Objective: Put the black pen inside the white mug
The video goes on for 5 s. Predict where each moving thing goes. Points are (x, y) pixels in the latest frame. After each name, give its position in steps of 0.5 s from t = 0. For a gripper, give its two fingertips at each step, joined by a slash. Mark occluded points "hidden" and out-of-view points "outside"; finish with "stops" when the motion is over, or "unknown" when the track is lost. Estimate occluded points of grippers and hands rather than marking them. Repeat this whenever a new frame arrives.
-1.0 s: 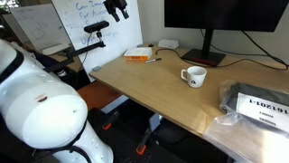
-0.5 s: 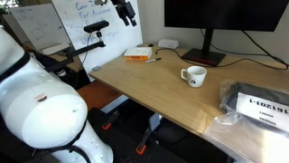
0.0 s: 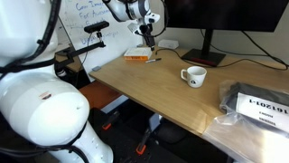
black and grey marker pen: (154, 60) (154, 60) (153, 60) (153, 60) (155, 58) (164, 51) (173, 46) (183, 49) (190, 49) (197, 56) (197, 61)
gripper: (153, 50)/(148, 45) (153, 56)/(149, 52) (157, 59)/(153, 54) (158, 60)/(156, 57) (157, 59)/(157, 59) (166, 50)/(166, 49) (178, 44)/(177, 44) (187, 46)/(188, 45) (192, 44)/(194, 43) (199, 51)/(201, 51) (198, 58)/(201, 56)

